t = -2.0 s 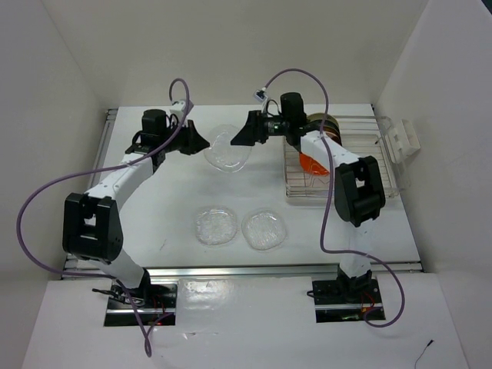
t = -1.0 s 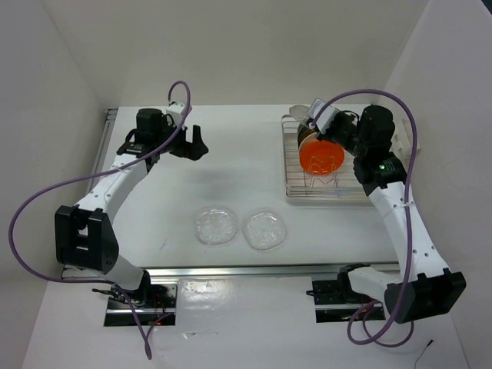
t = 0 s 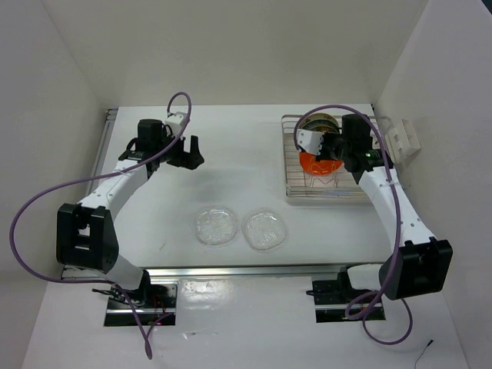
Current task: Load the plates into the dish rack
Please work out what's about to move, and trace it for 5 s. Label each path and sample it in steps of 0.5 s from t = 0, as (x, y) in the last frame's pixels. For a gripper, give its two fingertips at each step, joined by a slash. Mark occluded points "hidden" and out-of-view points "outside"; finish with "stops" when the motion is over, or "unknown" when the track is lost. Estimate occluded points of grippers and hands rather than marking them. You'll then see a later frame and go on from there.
clear plastic plate: (216, 226) (216, 226) (216, 226) (216, 226) (219, 225) (222, 198) (222, 157) (222, 156) (241, 144) (293, 132) (318, 152)
clear plastic plate: (264, 230) (264, 230) (264, 230) (264, 230) (267, 230) (280, 229) stops
robot's left gripper: (183, 154)/(203, 160) (182, 160)/(202, 165) (182, 199)/(201, 196) (187, 223)/(203, 218) (202, 224)/(206, 223) (205, 181)/(205, 181) (205, 150)/(205, 150) (205, 150)/(205, 150) (196, 145)/(216, 152) (206, 149)/(221, 160) (219, 177)/(232, 186)
robot's right gripper: (324, 143)/(325, 141) (321, 155)/(322, 152) (298, 151)/(310, 136) (276, 138)/(289, 128) (265, 134)/(276, 125) (241, 147)/(251, 138) (232, 156)/(241, 147) (233, 150)/(235, 148) (245, 135)/(246, 134) (329, 106)/(330, 105) (330, 141)/(330, 139)

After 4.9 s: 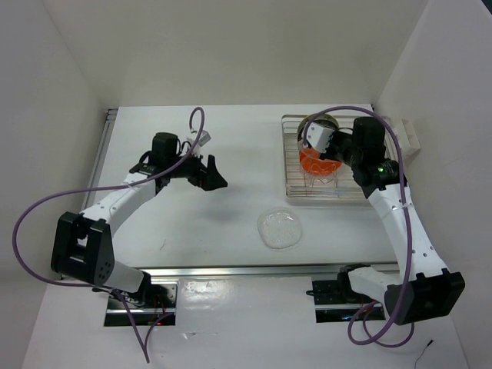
clear plastic plate: (318, 150) (318, 159) (318, 164) (318, 167) (318, 167) (318, 165) (319, 171) stops
clear plastic plate: (280, 229) (280, 229) (280, 229) (280, 229) (280, 229) (280, 229) (280, 229) (280, 229) (279, 229) (267, 223) (247, 172)
robot's left gripper: (213, 175)/(227, 184) (235, 193)/(247, 202) (241, 200)/(252, 208) (247, 207)/(259, 215) (250, 209)/(262, 216) (251, 209)/(263, 215) (253, 212)/(263, 217) (258, 215)/(267, 218) (263, 218)/(263, 218) (251, 204)/(251, 204) (228, 161)/(228, 161)
robot's right gripper: (329, 138)/(330, 137) (331, 151)/(331, 150) (328, 152)/(329, 151) (323, 154)/(324, 153) (325, 152)/(326, 150) (328, 149)/(328, 148) (329, 162)/(329, 160) (317, 153)/(332, 136) (306, 137)/(328, 126) (298, 139)/(318, 131) (269, 154)/(282, 144)

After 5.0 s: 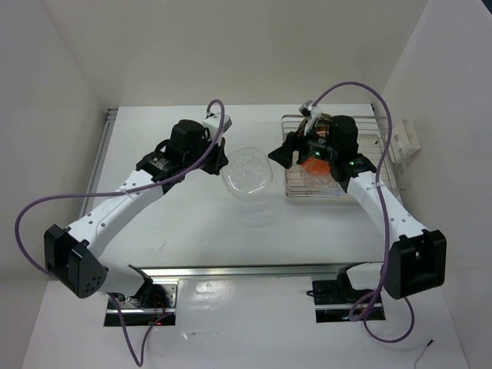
clear plastic plate: (247, 172) (244, 169) (256, 153) (298, 149) (315, 168) (316, 172) (316, 174) stops
robot's left gripper: (228, 161)/(228, 161) (225, 157)/(225, 157) (213, 146)/(235, 158) (190, 136)/(216, 143) (188, 143)/(211, 146) (189, 145)/(211, 146) (185, 145)/(207, 145) (186, 148)/(207, 149) (183, 150)/(204, 150) stops
robot's right gripper: (269, 154)/(282, 144) (256, 158)/(259, 154) (269, 139)/(269, 139) (317, 128)/(317, 128) (323, 155)/(323, 155) (319, 151)/(319, 151) (319, 160)/(319, 160) (308, 160)/(308, 160) (310, 160)/(310, 160) (319, 169)/(325, 158) (305, 140)/(330, 131)

